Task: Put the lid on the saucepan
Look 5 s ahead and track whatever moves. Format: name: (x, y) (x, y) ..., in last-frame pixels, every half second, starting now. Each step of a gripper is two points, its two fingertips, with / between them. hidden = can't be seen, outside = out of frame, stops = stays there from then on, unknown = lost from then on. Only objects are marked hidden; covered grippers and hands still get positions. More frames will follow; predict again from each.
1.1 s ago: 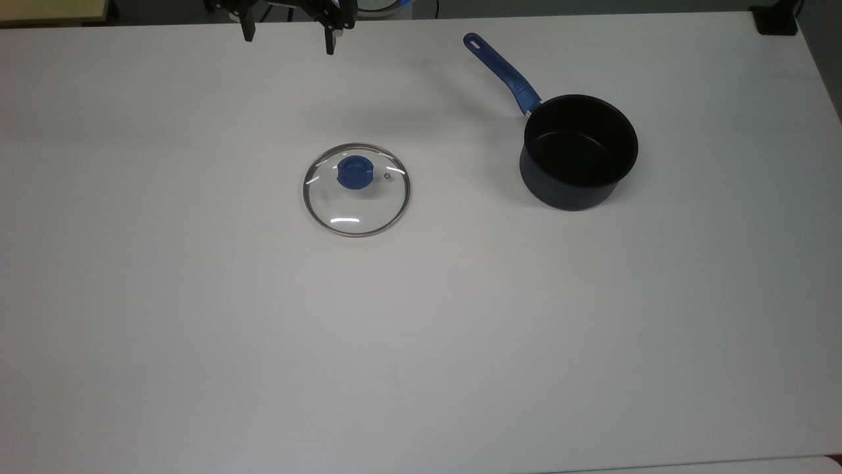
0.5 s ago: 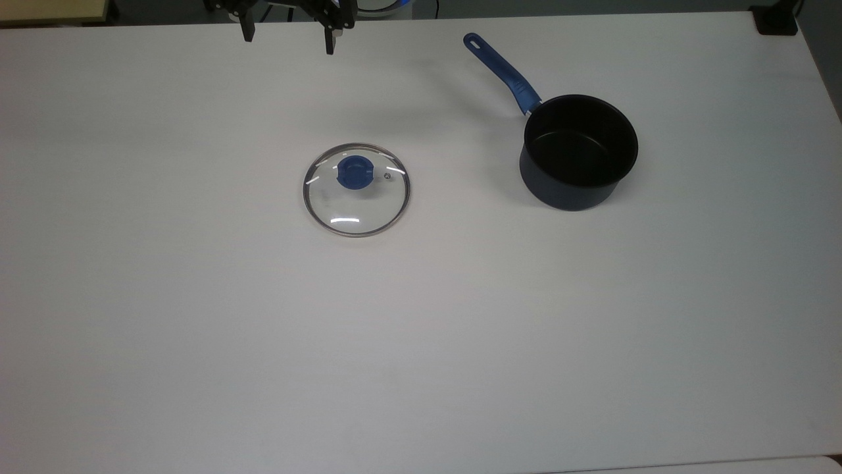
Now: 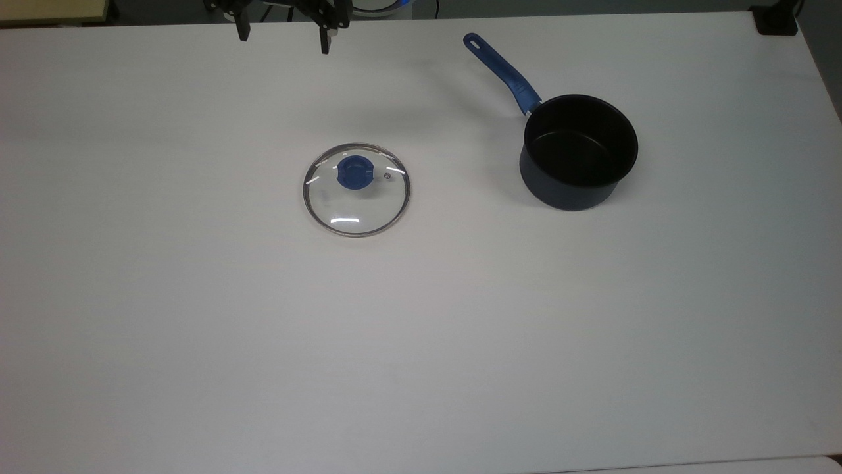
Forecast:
glass lid with blue knob: (357, 190) (357, 190) (357, 190) (357, 190) (357, 190) (357, 190) (357, 190) (351, 185) (385, 176) (487, 161) (581, 142)
gripper: (250, 36)/(323, 47) (246, 35)/(319, 46) (250, 43)/(322, 52) (265, 77)/(333, 83) (300, 131)/(362, 134) (342, 173)/(398, 171) (338, 177)/(388, 175) (340, 184)/(375, 183) (341, 170)/(378, 169) (493, 149)/(532, 145) (571, 135)/(608, 129)

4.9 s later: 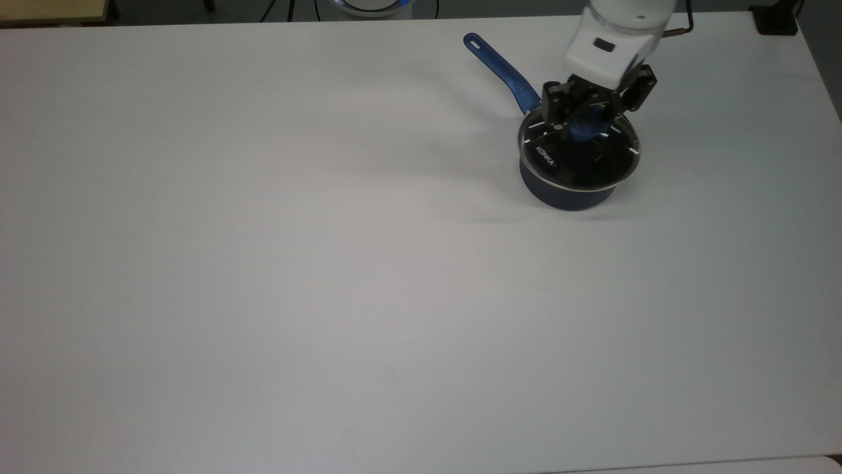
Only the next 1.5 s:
gripper: (567, 135)/(604, 129) (583, 135)/(619, 128) (573, 133)/(617, 127) (531, 109)/(592, 107)

